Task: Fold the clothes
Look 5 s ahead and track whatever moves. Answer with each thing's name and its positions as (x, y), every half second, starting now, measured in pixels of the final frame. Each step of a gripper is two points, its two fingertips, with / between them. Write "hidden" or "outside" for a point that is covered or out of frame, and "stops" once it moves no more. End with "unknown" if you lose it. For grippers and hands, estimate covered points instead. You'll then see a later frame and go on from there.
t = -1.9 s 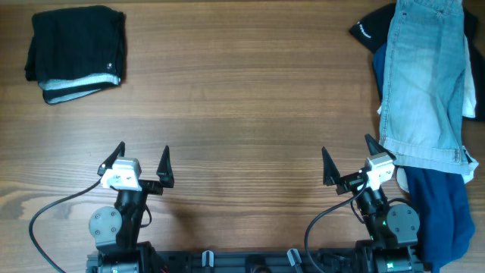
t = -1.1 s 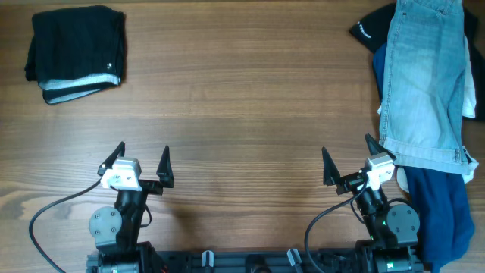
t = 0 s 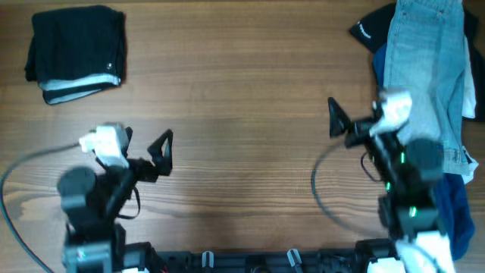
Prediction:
light blue denim shorts: (423, 85) (423, 85) (423, 85) (423, 85) (370, 83) (329, 96) (295, 113) (282, 120) (292, 114) (309, 104) (307, 109)
robot's left gripper: (132, 128)/(169, 130) (139, 100)/(169, 89) (141, 98)/(170, 86) (141, 98)/(170, 86) (140, 96)/(165, 86) (97, 112)/(120, 92) (129, 106)/(158, 93) (167, 103)/(197, 98) (182, 104)/(211, 101) (182, 103)/(212, 100) (170, 92)/(200, 86)
robot's right gripper: (331, 95)/(373, 84) (315, 43)/(354, 31) (444, 60)/(472, 77) (438, 98)/(445, 103) (339, 54)/(339, 54) (220, 120)/(225, 118) (304, 90)/(339, 97) (300, 103)/(327, 108) (315, 108)/(340, 111) (340, 86)/(340, 86) (310, 54)/(344, 57)

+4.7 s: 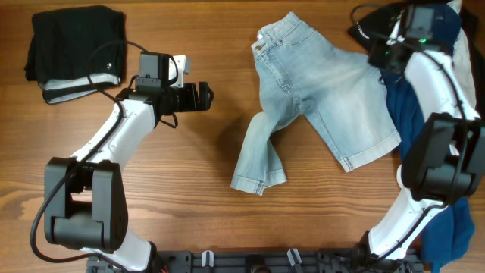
light blue denim shorts: (315, 100) (302, 115) (289, 129) (290, 133) (301, 129) (255, 138) (272, 112) (271, 112) (269, 114) (249, 118) (222, 122)
robot's left gripper: (182, 98)/(212, 96) (139, 104)/(166, 90) (138, 106)/(165, 91) (121, 124)/(145, 106) (175, 90)/(203, 84) (108, 112)/(130, 92) (158, 111)/(185, 101) (228, 141)/(254, 140) (245, 141)/(253, 137) (182, 133)/(182, 133) (167, 103)/(167, 102)
robot's right gripper: (374, 56)/(385, 59) (270, 98)/(304, 98) (266, 120)/(266, 120) (264, 98)/(264, 98) (314, 91)/(314, 91) (226, 116)/(227, 116) (281, 89)/(301, 89) (290, 83)/(314, 86) (289, 83)/(314, 86) (289, 86)/(314, 89) (283, 102)/(304, 101)

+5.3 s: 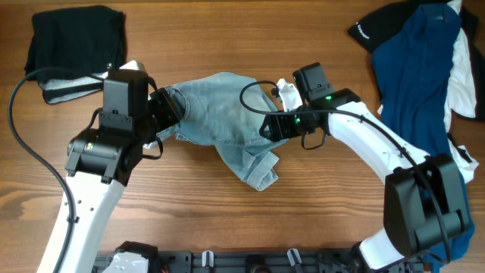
light blue denim shorts: (221, 121) (229, 104) (238, 93) (246, 94) (250, 128) (250, 133) (250, 133) (206, 120) (187, 117) (232, 113) (285, 109)
robot's left gripper: (167, 101)/(167, 101) (163, 67)/(163, 67) (174, 57)/(174, 57) (178, 72)/(178, 72) (200, 154)/(229, 151) (149, 145)/(182, 124) (149, 154)/(163, 140) (114, 53)/(114, 53) (100, 46)/(100, 46) (131, 33)/(131, 33) (299, 18)/(299, 18)
robot's right gripper: (262, 133)/(281, 128) (304, 76)/(304, 76) (331, 60)/(331, 60) (333, 59)/(333, 59) (327, 81)/(354, 79) (315, 66)/(341, 63) (309, 68)/(335, 66) (304, 67)/(327, 65) (294, 67)/(317, 65) (231, 63)/(247, 62) (358, 27)/(368, 37)

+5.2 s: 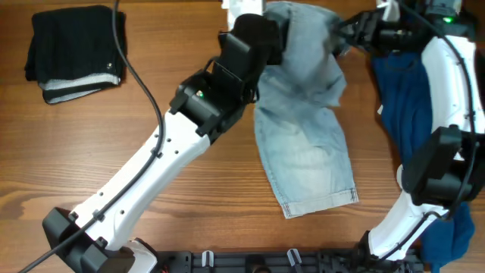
light blue denim shorts: (303, 108) (275, 115) (255, 116) (274, 90) (274, 76) (249, 82) (235, 93) (233, 94) (233, 94) (233, 94) (240, 93)
robot's left gripper: (262, 17)/(263, 17) (167, 63)/(167, 63) (164, 65)/(165, 65) (137, 27)/(137, 27) (127, 39)/(127, 39) (153, 16)/(154, 16) (122, 6)/outside (125, 36)/(165, 26) (126, 36)/(166, 26) (127, 40)/(166, 30) (128, 46)/(167, 37)
robot's right gripper: (334, 30)/(345, 38) (300, 45)/(319, 51) (280, 57)/(282, 59) (366, 11)/(366, 11) outside (364, 22)/(364, 22) outside/(328, 7) (311, 20)/(328, 29) (313, 1)/(314, 2) (317, 25)/(334, 30) (312, 59)/(321, 61)

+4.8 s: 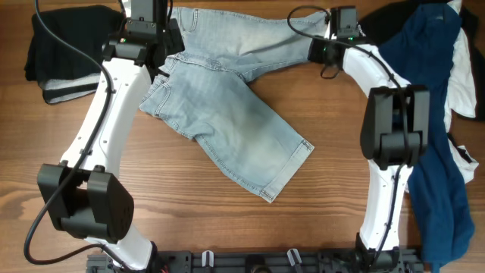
light blue denim shorts: (233, 94) (250, 93) (259, 94) (256, 96) (244, 105) (238, 106) (238, 106) (231, 89) (238, 91) (228, 89) (218, 87)
robot's left gripper: (128, 44)/(167, 34) (125, 54)/(165, 45) (124, 95)/(161, 91) (157, 99)/(162, 98) (133, 124)/(134, 124) (137, 119)/(138, 119) (137, 117)/(138, 117) (124, 113)/(125, 113) (125, 118)/(126, 117) (127, 98)/(128, 98) (121, 86)/(123, 85)
robot's right gripper: (314, 51)/(320, 52) (326, 73)/(344, 83) (305, 90)/(334, 97) (294, 135)/(319, 139) (296, 163)/(318, 167) (286, 203)/(304, 206) (286, 207)/(288, 207) (333, 144)/(334, 144) (358, 110)/(359, 110) (332, 66)/(333, 66) (308, 47)/(314, 48)

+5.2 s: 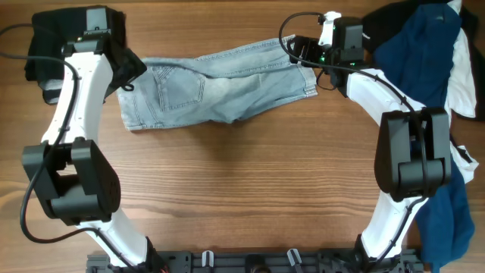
light blue denim shorts: (214, 86) (214, 86) (214, 87) (214, 88) (214, 88) (214, 88) (212, 92) (208, 99) (209, 104) (222, 103) (229, 102)
robot's left gripper: (102, 95)/(132, 73) (139, 75)/(141, 74) (156, 110)/(156, 110) (156, 114)/(156, 114) (156, 114)/(156, 114) (156, 114)/(156, 114) (156, 114)/(156, 113) (124, 120)/(158, 100) (117, 116)/(151, 95) (133, 145)/(162, 126) (157, 129)/(158, 128)
robot's right gripper: (289, 45)/(318, 47) (286, 59)/(309, 59) (283, 70)/(306, 72) (289, 57)/(301, 61) (284, 55)/(292, 57) (285, 43)/(285, 43) (282, 53)/(310, 63) (279, 62)/(280, 62) (304, 83)/(304, 83) (315, 86)/(316, 87) (315, 87)/(316, 87)

